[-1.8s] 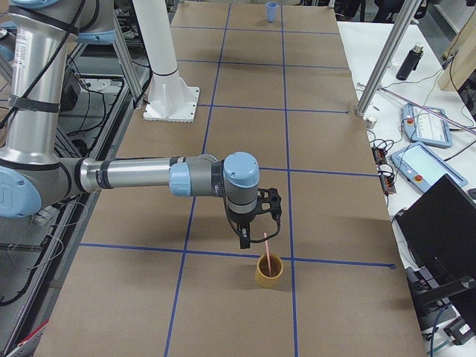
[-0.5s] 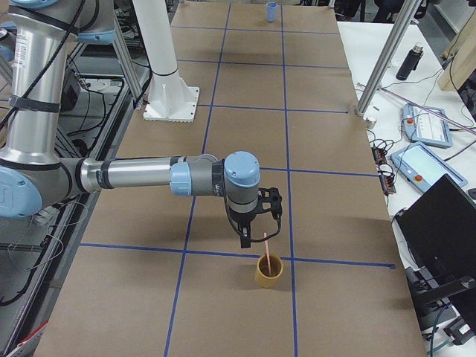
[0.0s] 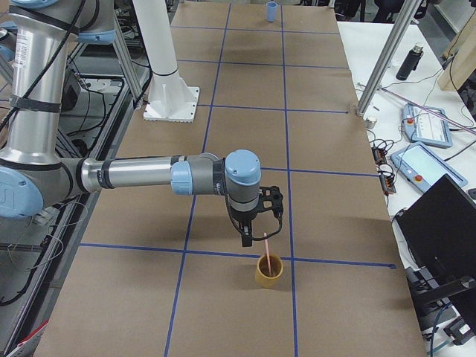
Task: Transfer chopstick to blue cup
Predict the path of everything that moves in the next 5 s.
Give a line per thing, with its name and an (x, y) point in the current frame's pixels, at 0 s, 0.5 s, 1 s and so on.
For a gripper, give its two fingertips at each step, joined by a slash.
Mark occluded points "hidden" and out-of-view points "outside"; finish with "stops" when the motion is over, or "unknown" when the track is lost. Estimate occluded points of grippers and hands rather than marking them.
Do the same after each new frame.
blue cup: (271, 12) (271, 12) (271, 12) (271, 12) (271, 12) (272, 12) (273, 11) (274, 11) (274, 22) (274, 43) (275, 61)
robot's left gripper: outside/(272, 2) (277, 2)/(276, 8) (273, 7)/(271, 12) (269, 8)/(268, 13) (272, 8)/(270, 14) (271, 9)/(269, 15) (273, 12)/(272, 14) (275, 11)/(275, 11) (276, 15)/(276, 15) (276, 42)/(276, 43) (280, 70)/(280, 71)
robot's right gripper: (244, 218)/(247, 243) (244, 217)/(247, 243) (243, 217)/(247, 243) (243, 216)/(246, 241) (243, 217)/(246, 242) (243, 217)/(246, 242) (243, 216)/(246, 241) (243, 215)/(246, 241) (243, 214)/(246, 240) (245, 212)/(249, 237) (247, 209)/(252, 234)

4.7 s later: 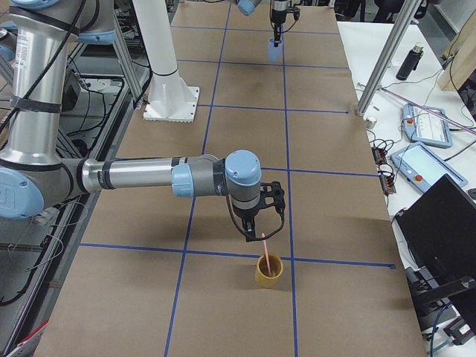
blue cup: (274, 50) (275, 67) (275, 84) (275, 97) (274, 98) stops
robot's left gripper: (275, 52)/(275, 52) (283, 78)/(283, 78) (277, 93)/(277, 94) (274, 97)/(274, 98) (273, 98)/(273, 99) (272, 98)/(272, 100) (276, 85)/(275, 96) (278, 56)/(276, 65) (282, 23)/(278, 31) outside/(277, 6) outside/(274, 1)
robot's right gripper: (247, 211)/(251, 236) (247, 207)/(252, 232) (247, 205)/(252, 230) (247, 205)/(252, 230) (247, 204)/(252, 229) (247, 204)/(252, 229) (247, 204)/(252, 229) (248, 205)/(251, 230) (248, 214)/(248, 240) (248, 219)/(249, 245) (259, 225)/(260, 250)

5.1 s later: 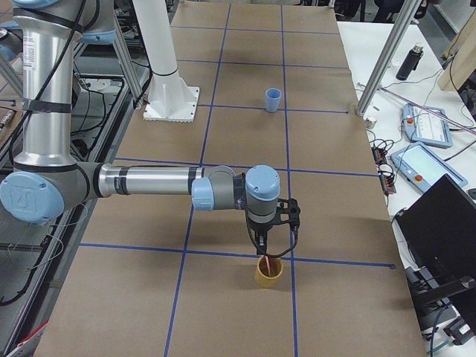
pink chopstick: (267, 258) (268, 258) (269, 258) (275, 254) (280, 250) (286, 243) (291, 233) (298, 194) (305, 141) (294, 109) (278, 84)
yellow-brown cup: (269, 271) (269, 271) (269, 270) (278, 264) (287, 258) stops
robot's right gripper: (260, 225)/(262, 250) (263, 227)/(263, 248) (263, 235)/(263, 240) (264, 236)/(264, 238) (264, 238)/(264, 240) (270, 235)/(270, 238) (274, 224)/(273, 227) (277, 192)/(277, 195) (293, 133)/(292, 135) (289, 88)/(288, 90) (274, 71)/(273, 73)

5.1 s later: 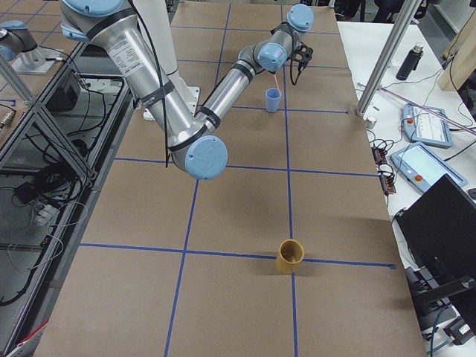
pink chopstick: (276, 80) (273, 79) (271, 79) (269, 85) (269, 96) hidden hidden (269, 96) stops
robot's right gripper: (271, 70)/(270, 72) (264, 62)/(264, 64) (266, 65)/(265, 66) (268, 66)/(265, 72) (276, 67)/(270, 78) (294, 96)/(287, 115) (291, 149)/(286, 171) (270, 200)/(269, 225) (260, 214)/(261, 240) (264, 209)/(266, 234) (265, 207)/(268, 232)

